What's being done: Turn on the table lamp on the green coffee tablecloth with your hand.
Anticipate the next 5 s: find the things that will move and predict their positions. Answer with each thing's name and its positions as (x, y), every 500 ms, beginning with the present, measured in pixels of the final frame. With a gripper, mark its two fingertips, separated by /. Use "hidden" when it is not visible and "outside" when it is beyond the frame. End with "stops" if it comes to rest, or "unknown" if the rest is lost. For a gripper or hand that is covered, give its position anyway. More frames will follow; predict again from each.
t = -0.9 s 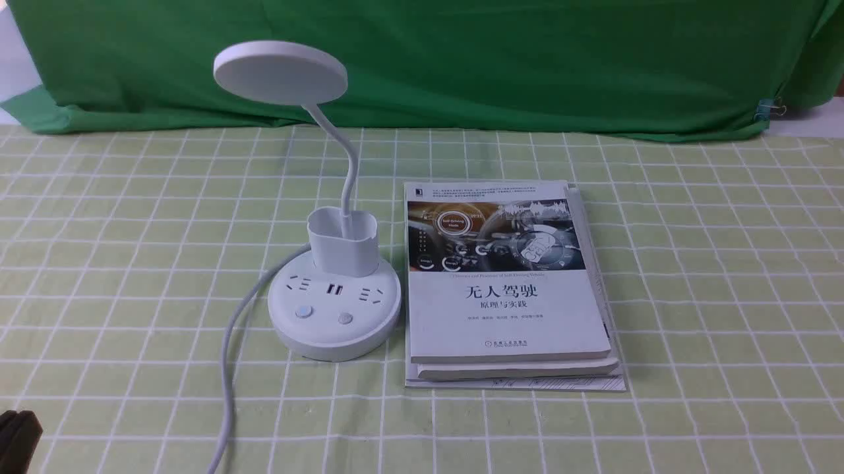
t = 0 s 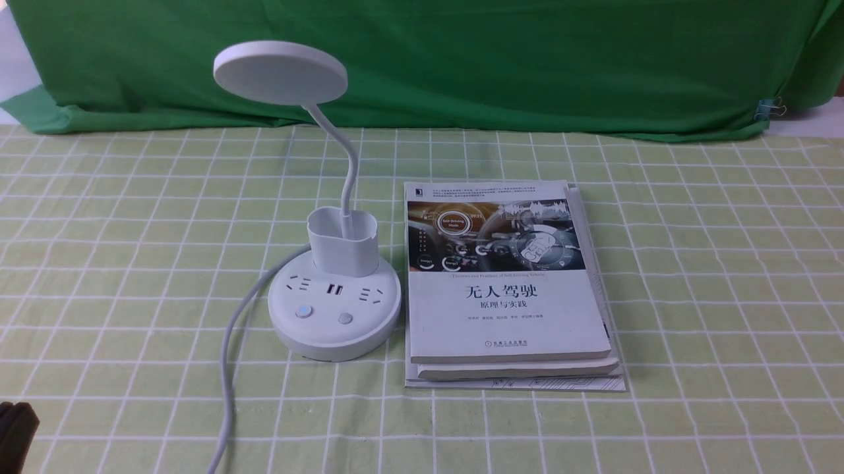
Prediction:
robot's left gripper: (12, 424)/(15, 424) outside outside outside (187, 304)/(189, 304) (319, 300)/(321, 301) (346, 305)/(347, 306) (349, 312)/(351, 312) (346, 313)/(348, 314) (273, 309)/(274, 309) (134, 349)/(136, 350)

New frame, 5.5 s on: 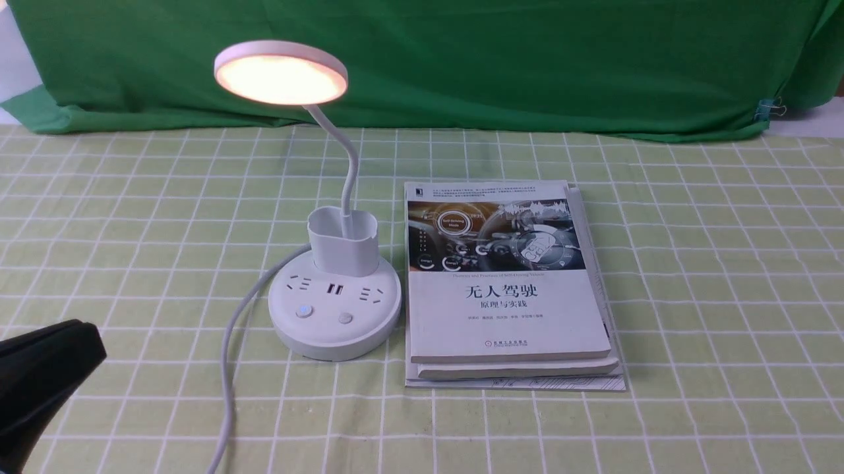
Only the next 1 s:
robot's left gripper: (88, 344)/(90, 345) (41, 345)/(44, 346) outside

